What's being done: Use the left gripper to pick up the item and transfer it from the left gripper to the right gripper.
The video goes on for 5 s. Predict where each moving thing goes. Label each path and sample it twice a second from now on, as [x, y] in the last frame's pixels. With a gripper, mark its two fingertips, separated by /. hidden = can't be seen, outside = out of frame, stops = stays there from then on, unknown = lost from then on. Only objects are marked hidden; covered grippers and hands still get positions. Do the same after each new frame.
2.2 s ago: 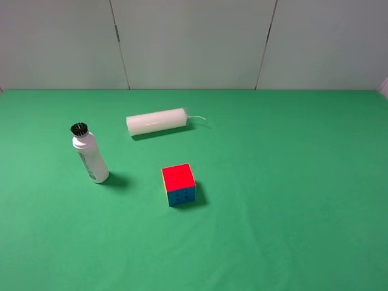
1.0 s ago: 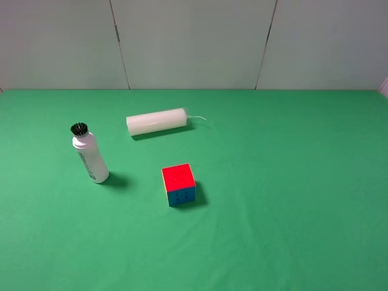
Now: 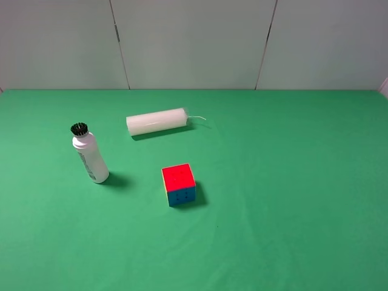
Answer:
left gripper: outside outside outside outside [13, 144]/[72, 148] [38, 146]/[90, 161] [55, 146]/[101, 163] [63, 146]/[106, 164] [71, 145]/[102, 158] [76, 145]/[98, 155] [75, 137]/[97, 147]

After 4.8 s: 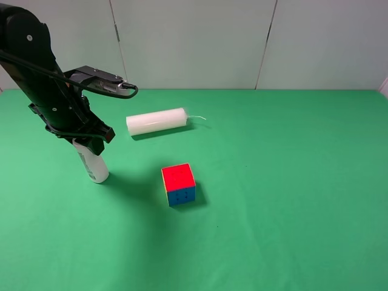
white bottle with black brush cap: [90, 154] [86, 135] [88, 110] [108, 97] [135, 89] [162, 81] [181, 78] [188, 83] [194, 86] [196, 82] [197, 81]
left gripper: [76, 145]/[98, 155] [73, 125]/[97, 135] [74, 100]/[99, 108] [93, 88]/[118, 90] [119, 83]/[143, 77] [144, 78]/[168, 64] [163, 77]/[185, 58] [170, 83]/[191, 62] [176, 87]/[197, 65] [178, 84]/[199, 61] [179, 82]/[199, 59]
right gripper: outside outside outside outside outside outside outside outside [309, 132]/[359, 89] [239, 120]/[282, 73] [198, 118]/[238, 70]

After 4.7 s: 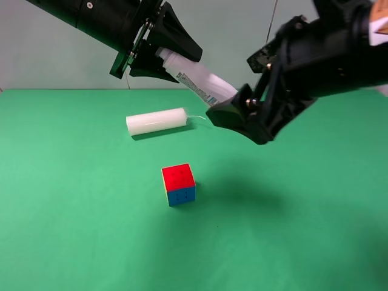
white bottle with black brush cap: [197, 81] [197, 81] [197, 81] [197, 81] [197, 85] [198, 87] [198, 90] stops
left gripper: [179, 82]/[199, 59] [179, 82]/[199, 59] [179, 83]/[200, 59] [179, 84]/[200, 60] [179, 88]/[200, 65] [179, 90]/[201, 67] [175, 92]/[202, 53] [172, 95]/[203, 41] [168, 93]/[201, 44] [123, 65]/[157, 18] outside
right gripper: [208, 115]/[249, 67] [190, 121]/[230, 73] [177, 124]/[215, 78] [179, 120]/[212, 79] [186, 112]/[208, 88] [188, 112]/[207, 90] [191, 116]/[210, 94] [193, 119]/[213, 97] stops

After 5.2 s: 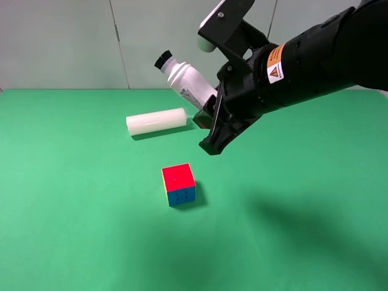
white bottle with black brush cap: [199, 93] [200, 93] [201, 94] [203, 96] [205, 98] [234, 108] [276, 105] [292, 125] [282, 148] [274, 155] [273, 158]
right gripper: [193, 120]/[213, 98] [193, 120]/[213, 98] [193, 120]/[214, 99] [194, 121]/[215, 101] [195, 122]/[216, 102] [226, 129]/[246, 112] [267, 127]/[289, 114] [281, 145]/[303, 134] [274, 166]/[294, 155] [267, 173]/[287, 161] [262, 174]/[292, 160]

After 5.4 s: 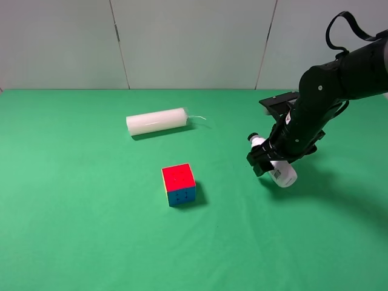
right gripper: [258, 175]/[297, 159] [258, 172]/[300, 156] [257, 169]/[302, 152] [277, 157]/[323, 139] [299, 144]/[346, 126] outside outside outside outside outside outside

